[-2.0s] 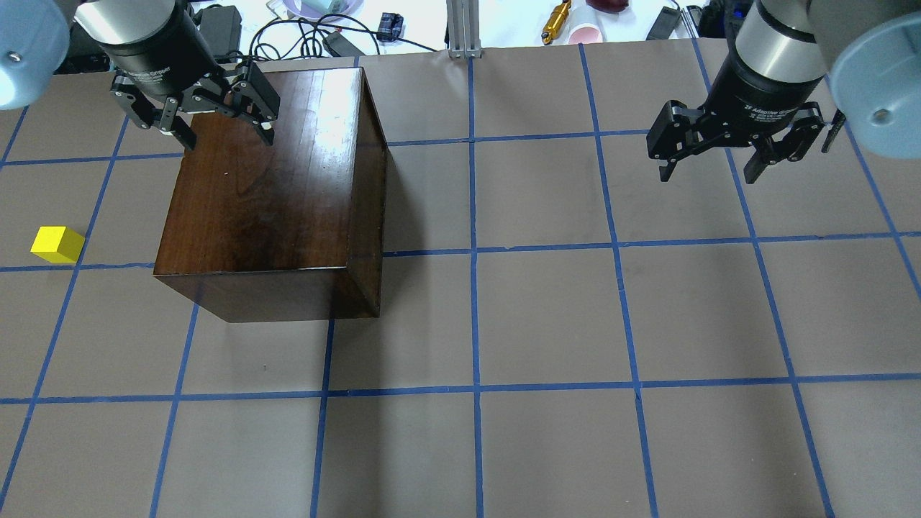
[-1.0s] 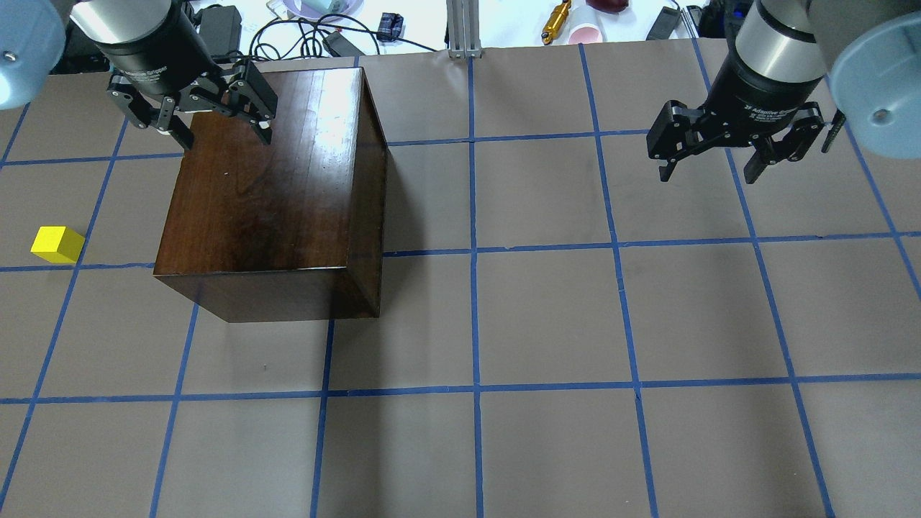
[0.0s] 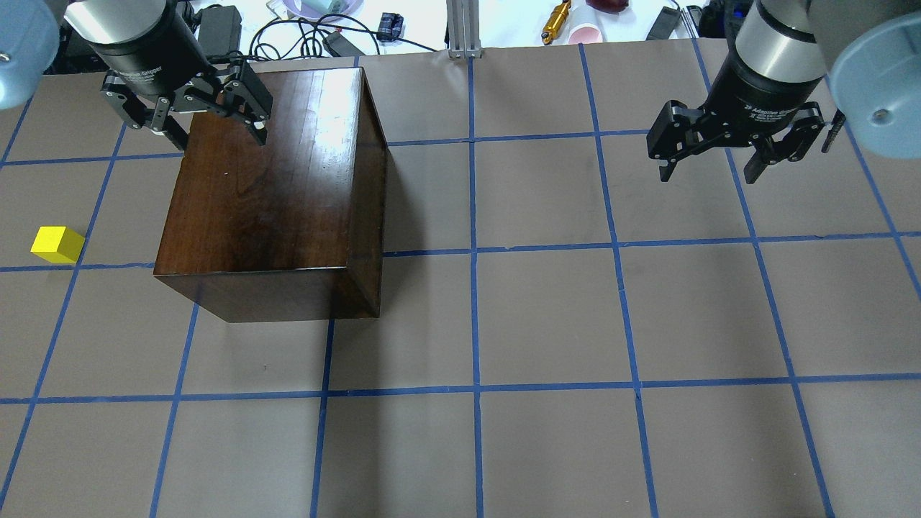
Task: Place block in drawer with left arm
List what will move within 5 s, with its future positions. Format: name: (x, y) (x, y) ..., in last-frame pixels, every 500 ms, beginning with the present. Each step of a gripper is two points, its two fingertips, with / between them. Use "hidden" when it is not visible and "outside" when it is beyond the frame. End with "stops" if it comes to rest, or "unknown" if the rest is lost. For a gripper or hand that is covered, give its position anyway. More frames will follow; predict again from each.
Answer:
robot's left gripper: (190, 144)/(263, 139) (162, 130)/(233, 124) (79, 126)/(147, 121) (30, 157)/(92, 149) (54, 173)/(102, 163) (98, 181)/(136, 170) (130, 194)/(164, 175) (150, 198)/(184, 179) (160, 205)/(193, 187) stops

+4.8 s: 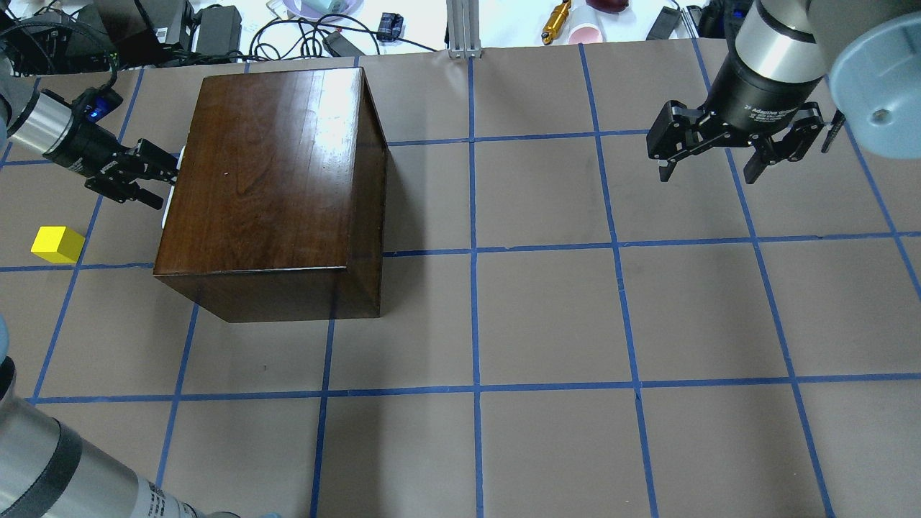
wooden drawer: (243, 187) (237, 188) (231, 189) (222, 189) (213, 190) (204, 191) (196, 193) (192, 193) (188, 194) stops
robot's left gripper: (165, 204)/(193, 189) (158, 201)/(186, 186) (149, 202)/(178, 187) (133, 206)/(165, 195) (119, 205)/(153, 196) (107, 203)/(143, 196) (99, 204)/(136, 198) (96, 201)/(133, 196) (89, 203)/(126, 200) (87, 203)/(124, 200) (83, 199)/(121, 196)

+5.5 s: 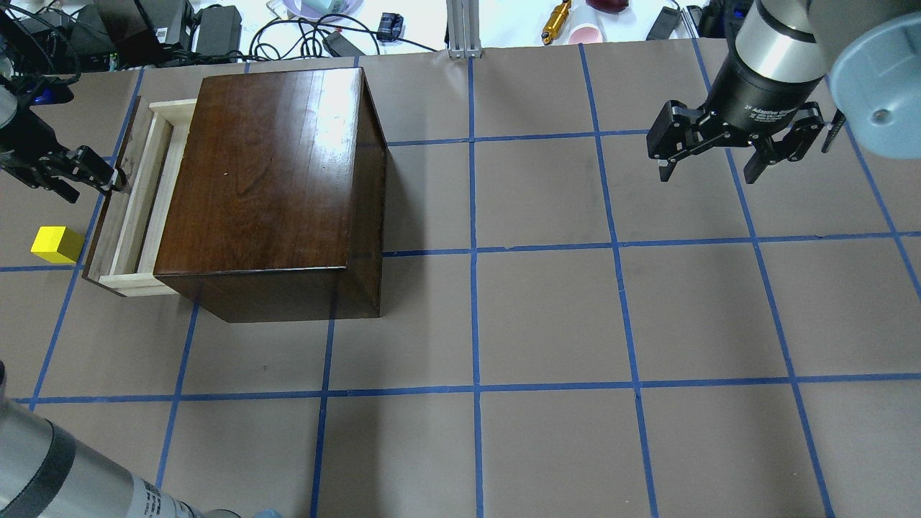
yellow block: (58, 245) (58, 245) (58, 245) (58, 245) (58, 245) (58, 245) (58, 245) (58, 245) (58, 246) (55, 244) (31, 233)
robot's left gripper: (78, 198)/(116, 197) (67, 199)/(106, 197) (60, 196)/(99, 194) (28, 193)/(71, 190) (17, 210)/(60, 207) (17, 223)/(58, 222) (23, 233)/(62, 234) (35, 241)/(72, 241) (41, 244)/(75, 244) (44, 243)/(68, 243) (20, 233)/(46, 233)

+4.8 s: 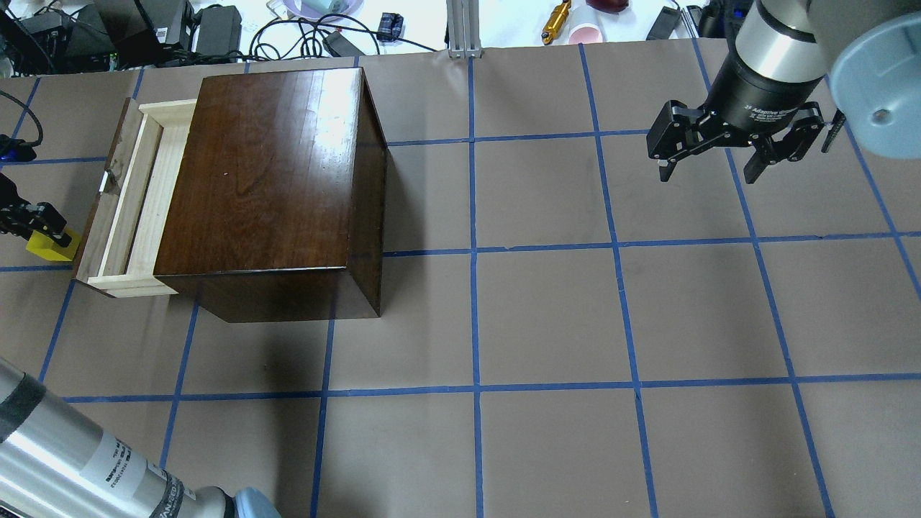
yellow block: (53, 243) (25, 222) (25, 206) (57, 187) (118, 165) (140, 175) (151, 185) stops
robot's left gripper: (34, 239)/(59, 239) (6, 222)/(32, 222) (11, 203)/(41, 201) (53, 180)/(86, 176) (107, 167)/(139, 161) (131, 178)/(161, 172) (144, 188)/(174, 182) (125, 182)/(176, 173) (98, 168)/(155, 159) (55, 154)/(121, 145) (24, 154)/(97, 145)

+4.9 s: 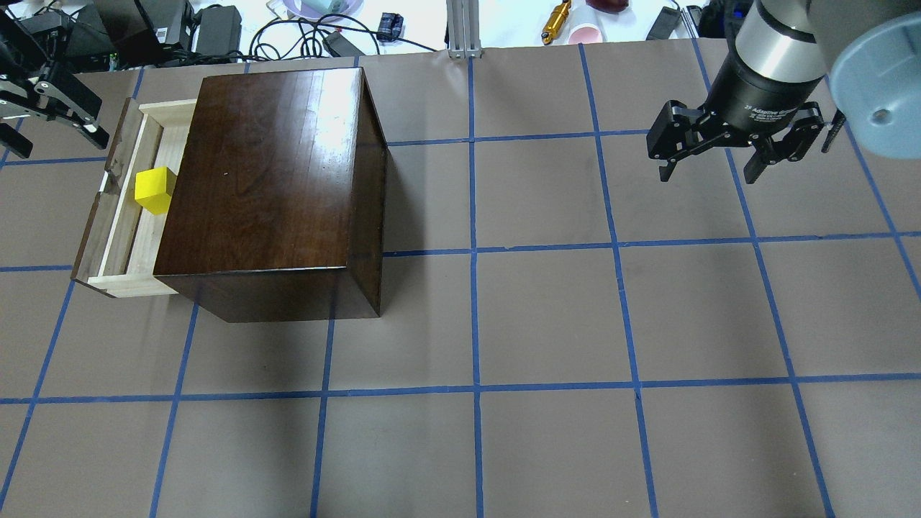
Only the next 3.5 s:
robot's left gripper: (26, 154)/(98, 144) (50, 156)/(125, 146) (139, 155)/(213, 148) (178, 153)/(251, 148) (199, 149)/(271, 145) stops

